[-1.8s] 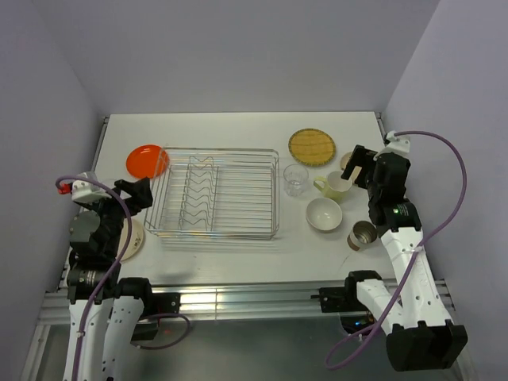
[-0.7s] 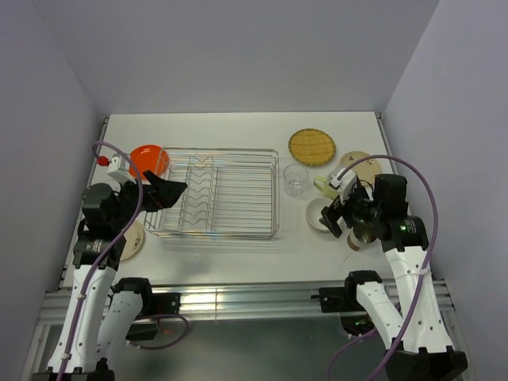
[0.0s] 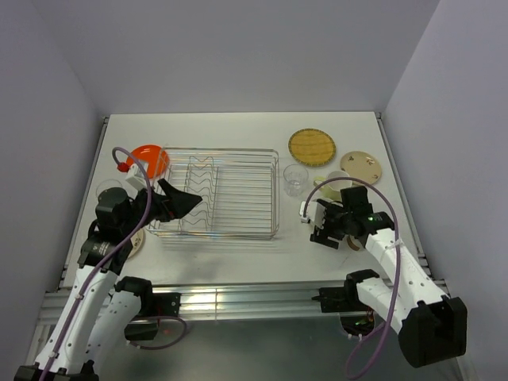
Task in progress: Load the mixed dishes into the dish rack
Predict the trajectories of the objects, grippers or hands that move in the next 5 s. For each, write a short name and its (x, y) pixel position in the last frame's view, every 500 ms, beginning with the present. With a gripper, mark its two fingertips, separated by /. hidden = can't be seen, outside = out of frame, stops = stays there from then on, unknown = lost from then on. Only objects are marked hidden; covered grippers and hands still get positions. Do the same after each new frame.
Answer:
beige bowl with white interior: (324, 215) (324, 215) (324, 214) (325, 208) (325, 201) (319, 201) (316, 200) (312, 205) (303, 214) (295, 223) (287, 233)
robot's left gripper: (184, 200)/(200, 197) (187, 201)/(204, 196) (190, 199)/(207, 194) (192, 198)/(207, 192) (206, 198)/(220, 193) (262, 200)/(279, 197) (286, 200)/(306, 199) (270, 188)/(291, 199) (255, 197)/(265, 231) (257, 202)/(261, 236) (259, 214)/(258, 246)
robot's right gripper: (318, 239)/(322, 218) (321, 235)/(322, 223) (321, 235)/(321, 233) (319, 233)/(319, 231) (317, 221)/(318, 219) (310, 222)/(310, 220) (306, 218)/(307, 216) (305, 222)/(305, 220) (301, 236)/(301, 234) (295, 246)/(295, 244) (288, 255)/(287, 253)

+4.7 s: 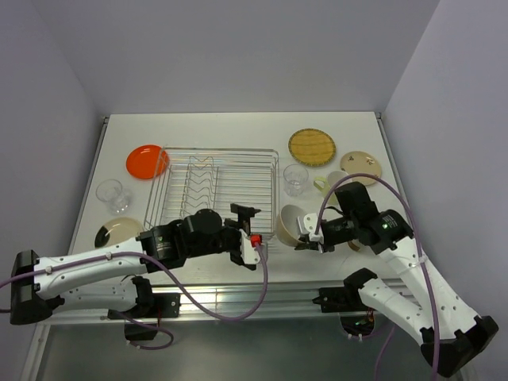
beige bowl with white interior: (293, 225) (283, 237) (274, 249) (268, 257) (265, 261) (265, 263) (266, 266) stops
robot's left gripper: (261, 210)/(262, 244) (258, 213)/(257, 245) (262, 232)/(257, 264) (265, 240)/(258, 272) (265, 239)/(258, 270) (264, 241)/(256, 270) (266, 242)/(258, 269) (264, 246)/(257, 270) (264, 246)/(257, 271) stops
robot's right gripper: (294, 247)/(294, 245) (287, 260)/(286, 258) (283, 265)/(282, 264) (280, 276)/(279, 274) (276, 277)/(275, 275) (277, 279)/(275, 277) (278, 283)/(276, 281) (276, 283)/(275, 282) (276, 283)/(274, 281) (276, 284)/(274, 282) (279, 286)/(267, 274)

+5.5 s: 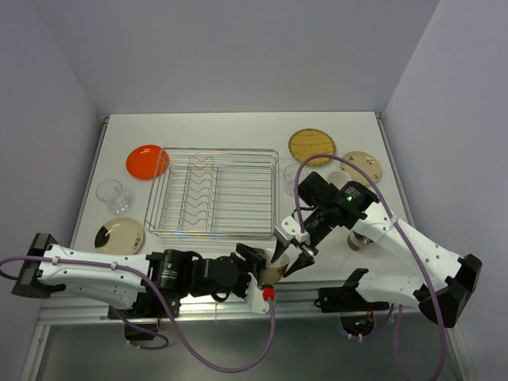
beige bowl with white interior: (270, 266) (265, 248) (246, 176) (241, 156) (248, 166) (254, 169) (259, 174) (259, 178) (258, 180) (255, 181) (249, 183)
robot's left gripper: (264, 251)/(260, 273) (259, 239)/(259, 262) (246, 183)/(257, 202) (245, 163)/(256, 168) (255, 175)/(263, 173) (261, 178)/(268, 173) (266, 183)/(274, 178) (266, 186)/(273, 180) (261, 185)/(274, 177) (252, 190)/(268, 182) (246, 192)/(263, 184)
robot's right gripper: (283, 276)/(272, 262) (287, 236)/(280, 220) (309, 192)/(311, 178) (313, 204)/(316, 193) (314, 209)/(316, 197) (314, 212)/(315, 201) stops

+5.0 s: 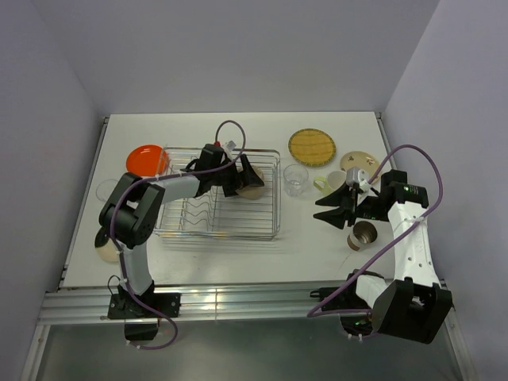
robot's left gripper: (246, 192)/(263, 184) (243, 192)/(261, 184) (237, 192)/(257, 183) (235, 191)/(255, 183) (248, 192)/(265, 183) (241, 192)/(261, 182) (238, 192)/(259, 183) (243, 196)/(263, 187) (240, 191)/(260, 184) (205, 154)/(230, 157) (172, 183)/(195, 185)
robot's right gripper: (314, 214)/(316, 202) (314, 214)/(316, 202) (314, 214)/(316, 202) (314, 214)/(316, 202) (314, 214)/(316, 202) (313, 215)/(315, 203) (313, 215)/(315, 203) (313, 215)/(315, 203) (313, 214)/(315, 202) (310, 199)/(315, 186) (292, 194)/(295, 184)

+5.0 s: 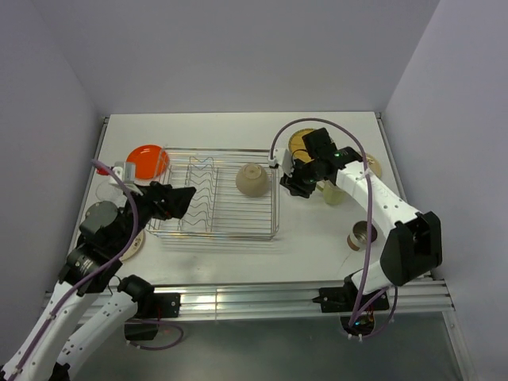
clear drinking glass: hidden hidden hidden hidden (302, 132) (276, 146) (267, 154) (261, 163) (259, 165) (240, 159) (221, 153)
robot's left gripper: (171, 184)/(194, 186) (170, 191)/(192, 190) (176, 188)/(198, 188) (200, 179)/(217, 176) (243, 150)/(249, 142) (252, 155)/(255, 147) (253, 159)/(256, 151) (254, 166)/(256, 160) (253, 168)/(253, 162) (232, 160)/(236, 153) (208, 152)/(224, 149)
robot's right gripper: (292, 194)/(295, 184) (293, 193)/(295, 184) (294, 190)/(295, 189) (308, 156)/(308, 155) (297, 146)/(298, 146) (271, 162)/(271, 161) (261, 170)/(261, 169) (256, 180)/(256, 179) (255, 183)/(256, 181) (259, 198)/(267, 181) (277, 204)/(290, 177)

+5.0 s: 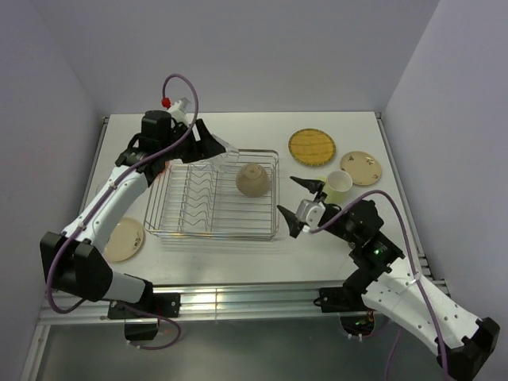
clear drinking glass: (221, 153) (233, 170) (247, 185) (258, 196) stops
robot's left gripper: (208, 153)/(224, 149) (220, 166)/(238, 171) (243, 183)/(258, 194) (252, 190)/(267, 202) (255, 187)/(270, 199) (252, 189)/(267, 201) (251, 188)/(266, 200) (251, 190)/(266, 202) (249, 188)/(269, 203) (245, 167)/(269, 180) (218, 172)/(243, 179)
robot's right gripper: (277, 204)/(290, 177) (293, 205)/(308, 182) (297, 201)/(314, 179) (300, 200)/(318, 179) (302, 200)/(321, 179) (302, 200)/(321, 179) (303, 200)/(322, 179) (304, 199)/(324, 179) (303, 201)/(323, 180) (309, 197)/(327, 179) (325, 193)/(336, 181)

